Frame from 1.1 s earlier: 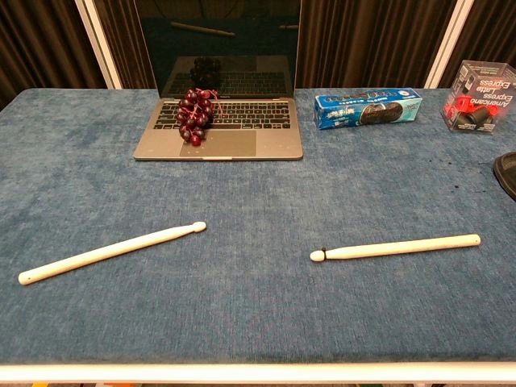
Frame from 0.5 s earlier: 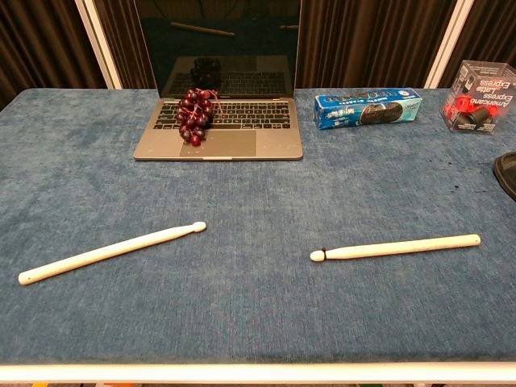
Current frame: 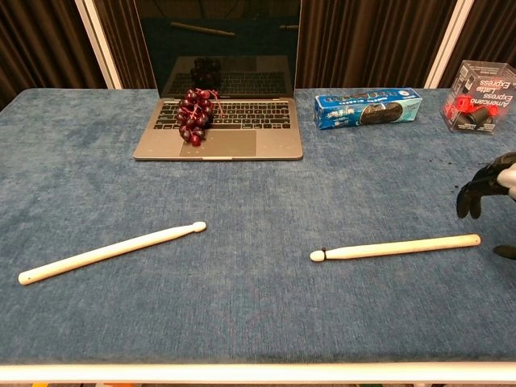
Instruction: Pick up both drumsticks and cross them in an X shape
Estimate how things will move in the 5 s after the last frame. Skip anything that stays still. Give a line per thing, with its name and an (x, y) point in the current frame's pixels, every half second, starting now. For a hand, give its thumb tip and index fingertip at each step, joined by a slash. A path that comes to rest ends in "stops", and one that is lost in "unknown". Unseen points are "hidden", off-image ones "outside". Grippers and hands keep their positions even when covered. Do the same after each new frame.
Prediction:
wooden drumstick with black band: (396, 248) (396, 248) (396, 248) (396, 248) (396, 248) (404, 205) (464, 43) (477, 59) (483, 69) (485, 73) (486, 78)
left robot hand: outside outside outside outside outside outside outside (23, 234)/(40, 202) (48, 274)/(64, 243) (50, 276)/(63, 248) (53, 272)/(63, 251)
right robot hand: (495, 250)/(461, 216) (467, 247)/(442, 227) (458, 246)/(434, 228) (457, 249)/(438, 231) (452, 248)/(441, 238) (464, 214)/(450, 202) outside outside outside outside outside

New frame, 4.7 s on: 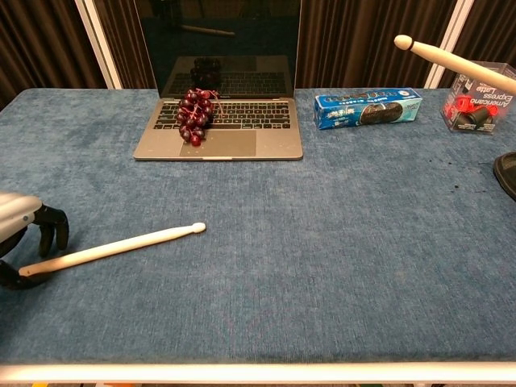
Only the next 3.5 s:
wooden drumstick with black band: (485, 75) (486, 80) (488, 86) (443, 96) (383, 103) (289, 85) (259, 84) (248, 88)
plain wooden drumstick: (112, 248) (113, 248) (115, 243) (133, 174) (163, 103) (222, 66) (237, 71) (241, 76)
left robot hand: (50, 275)/(62, 249) (55, 270)/(64, 253) (59, 261)/(65, 249) (79, 210)/(84, 195) (110, 156)/(114, 138) (165, 124)/(170, 107) (177, 129)/(183, 112) (180, 134)/(185, 117)
right robot hand: outside outside outside outside (436, 157)/(427, 138) (345, 148)/(336, 129) (320, 146)/(311, 129) (311, 148)/(302, 132)

